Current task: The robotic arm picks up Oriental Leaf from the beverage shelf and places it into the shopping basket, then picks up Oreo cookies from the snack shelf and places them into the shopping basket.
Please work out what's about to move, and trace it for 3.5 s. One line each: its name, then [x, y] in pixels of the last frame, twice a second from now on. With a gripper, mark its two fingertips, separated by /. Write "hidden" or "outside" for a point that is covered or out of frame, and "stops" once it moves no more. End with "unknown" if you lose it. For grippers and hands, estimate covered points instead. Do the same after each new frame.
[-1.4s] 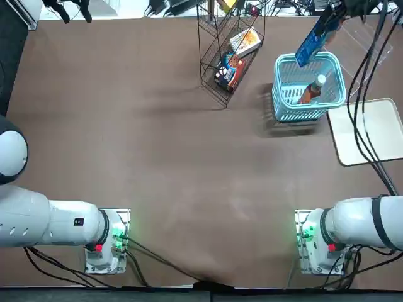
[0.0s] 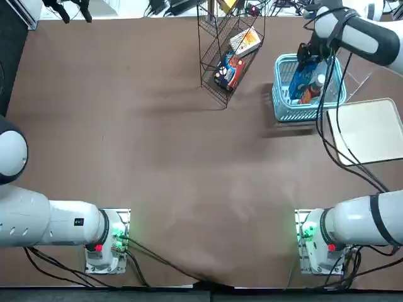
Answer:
blue Oreo cookie box: [302, 78] [298, 83] [294, 88] stops
right gripper: [300, 70]/[311, 68] [295, 75]/[306, 74] [290, 81]/[302, 79] [288, 79]/[305, 79] [295, 64]/[312, 63] [308, 46]/[328, 46] [328, 33]/[350, 32] [341, 28]/[364, 29]

